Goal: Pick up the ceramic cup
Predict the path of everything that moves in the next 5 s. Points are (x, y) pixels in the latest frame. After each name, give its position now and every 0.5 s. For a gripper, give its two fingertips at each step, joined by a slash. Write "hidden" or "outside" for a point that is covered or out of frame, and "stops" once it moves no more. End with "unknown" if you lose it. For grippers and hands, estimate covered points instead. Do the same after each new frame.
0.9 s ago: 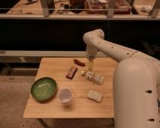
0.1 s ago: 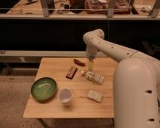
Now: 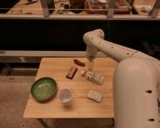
robot's right gripper: (89, 58)/(90, 71) (89, 58)/(90, 71) (89, 58)/(90, 71) (89, 58)/(88, 71) (87, 63)/(81, 76) (85, 68)/(78, 80) (76, 82)/(65, 91) (75, 83)/(64, 91) (77, 85)/(64, 92) (78, 87)/(66, 94) (74, 93)/(69, 97)

